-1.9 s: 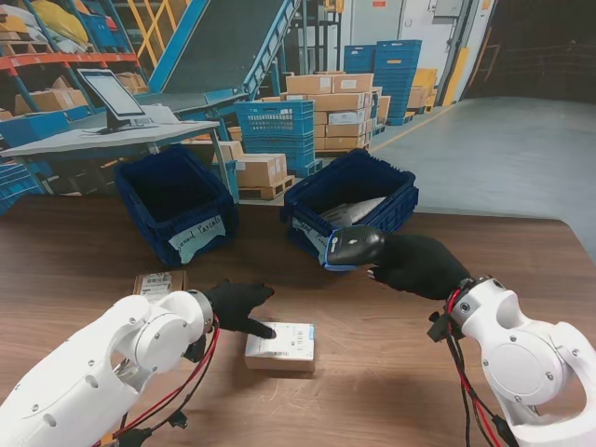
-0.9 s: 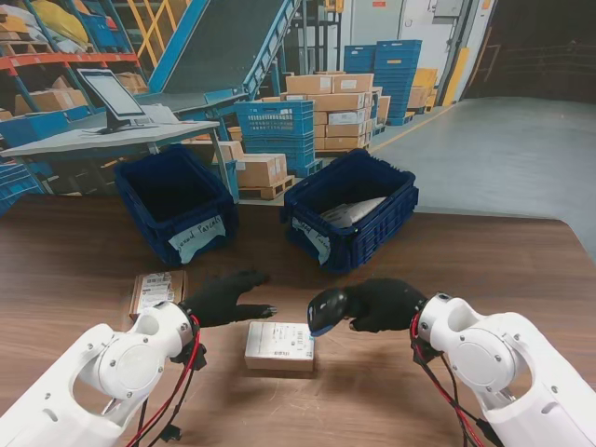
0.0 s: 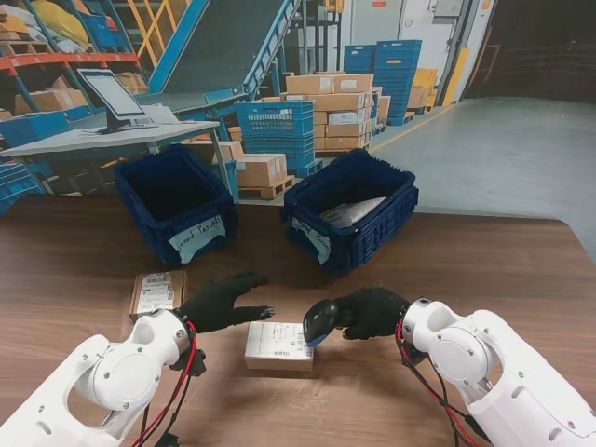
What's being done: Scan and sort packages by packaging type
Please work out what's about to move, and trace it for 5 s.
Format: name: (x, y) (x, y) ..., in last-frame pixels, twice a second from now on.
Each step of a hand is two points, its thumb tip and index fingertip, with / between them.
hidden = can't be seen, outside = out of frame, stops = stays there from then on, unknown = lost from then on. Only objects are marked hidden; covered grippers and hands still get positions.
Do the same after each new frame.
black and blue barcode scanner: (329, 323) (329, 323) (323, 328) (331, 305) (337, 286) (341, 283) (344, 281) (346, 280) (347, 281) stops
left hand: (273, 312)/(267, 279) (274, 315)/(267, 281) (274, 315)/(268, 281) (272, 329)/(269, 292) (270, 342)/(270, 301) (272, 356)/(272, 307) (274, 363)/(276, 312) (276, 365)/(279, 312) (279, 370)/(282, 315) (283, 372)/(286, 316) (286, 371)/(290, 315)
right hand: (344, 335)/(334, 321) (344, 335)/(334, 321) (338, 341)/(329, 326) (344, 320)/(336, 305) (350, 303)/(342, 288) (353, 302)/(345, 286) (355, 301)/(347, 284) (356, 301)/(348, 284) (357, 302)/(350, 285) stops

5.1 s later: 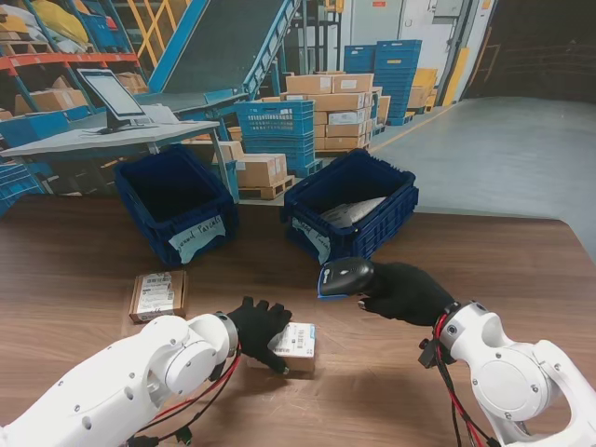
cardboard box with white top label: (280, 346) (280, 342) (274, 341) (267, 315) (246, 278) (224, 240) (202, 203) (185, 205) (170, 207) (166, 211) (171, 202)
black and blue barcode scanner: (351, 282) (352, 282) (349, 279) (348, 277) (342, 278) (336, 279) (331, 279) stops
left hand: (287, 371)/(291, 315) (285, 365)/(290, 313) (276, 368)/(284, 310) (269, 343)/(274, 288) (252, 301)/(247, 250) (234, 259)/(220, 211) (216, 217)/(194, 173) (199, 214)/(176, 176) (184, 212)/(162, 180) (182, 212)/(158, 184) (191, 199)/(164, 178)
right hand: (359, 304)/(353, 286) (361, 303)/(354, 286) (358, 300)/(351, 283) (357, 298)/(350, 281) (351, 298)/(345, 282) (345, 299)/(339, 282) (340, 299)/(333, 282) stops

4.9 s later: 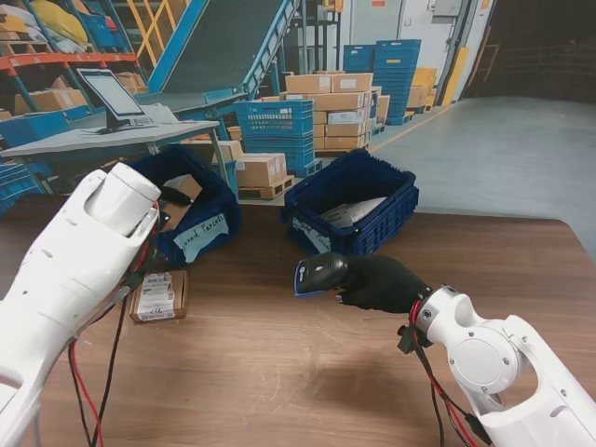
cardboard box with white top label: (171, 204) (171, 195) (171, 194) (168, 198) (169, 199) (165, 178) (161, 166) (163, 164) (165, 168) (165, 165) (163, 159)
left hand: (191, 201)/(164, 179) (191, 189)/(163, 172) (190, 189)/(163, 170) (186, 196)/(159, 175) (185, 200)/(156, 177) (180, 180)/(152, 155) (177, 169)/(150, 144) (179, 168)/(153, 141) (181, 172)/(155, 145) (180, 169)/(155, 142) (180, 162)/(154, 135)

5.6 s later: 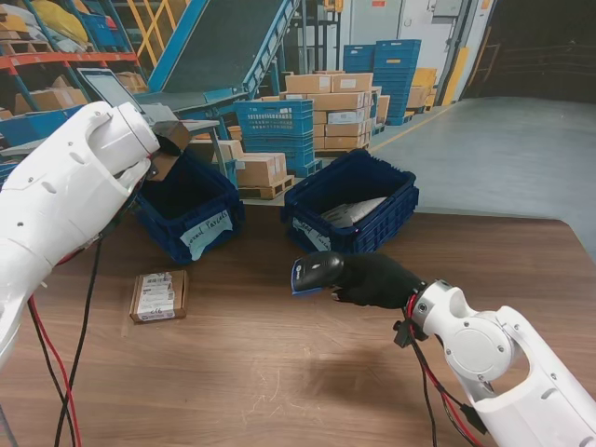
cardboard box with white top label: (161, 151) (183, 207) stops
black and blue barcode scanner: (323, 277) (327, 279) (328, 278) (326, 274) (323, 271) (322, 270) (316, 270) (311, 269) stops
left hand: (180, 154)/(154, 127) (184, 147)/(163, 131) (185, 143)/(153, 119) (160, 159)/(131, 144) (146, 212)/(116, 190) (150, 253)/(132, 239) (148, 270)/(135, 252) (154, 279)/(144, 257) (159, 290)/(152, 260) (166, 292)/(164, 260) (166, 299)/(173, 264)
right hand: (332, 295)/(326, 280) (337, 297)/(330, 282) (337, 296)/(331, 281) (335, 292)/(329, 277) (333, 288)/(326, 274) (331, 287)/(325, 273) (326, 287)/(319, 273) (322, 286)/(314, 272) (319, 287)/(312, 272) stops

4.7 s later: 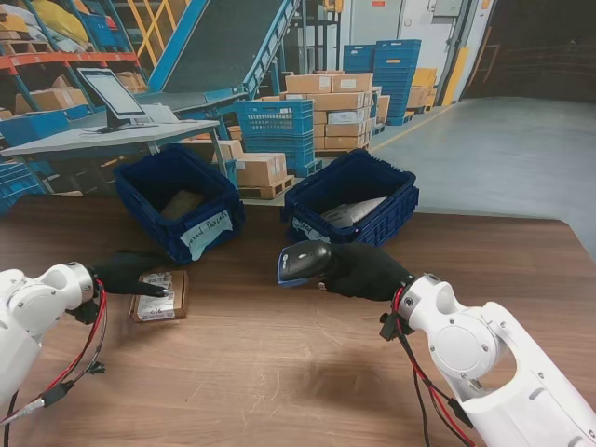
flat brown labelled box: (158, 296) (158, 296) (165, 295) (177, 291) (184, 287) (185, 286) stops
black and blue barcode scanner: (310, 268) (306, 264) (309, 262) (313, 260) (318, 260) (314, 259) (309, 258) stops
left hand: (169, 292)/(169, 260) (165, 304)/(176, 267) (170, 306)/(185, 269) (183, 303)/(199, 267) (202, 297)/(216, 266) (192, 302)/(209, 268) (180, 308)/(202, 270) (174, 308)/(198, 269) (170, 306)/(195, 267) (170, 302)/(194, 263) (171, 308)/(196, 269)
right hand: (319, 285)/(313, 271) (316, 281)/(309, 267) (318, 279)/(311, 264) (322, 277)/(316, 263) (327, 278)/(320, 263) (323, 278)/(316, 262) (319, 277)/(312, 261) stops

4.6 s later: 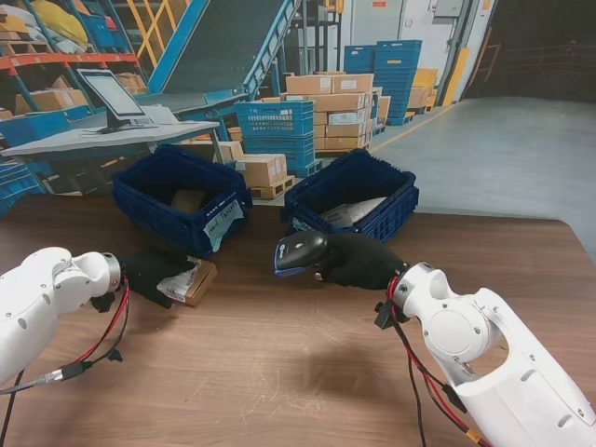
left hand: (170, 305)/(195, 265) (171, 309)/(196, 270) (173, 305)/(196, 265) (177, 299)/(197, 260) (179, 300)/(200, 260) (179, 304)/(201, 263) (177, 308)/(202, 265) (177, 308)/(204, 264) (178, 306)/(202, 264) (178, 304)/(205, 263) (180, 292)/(204, 259)

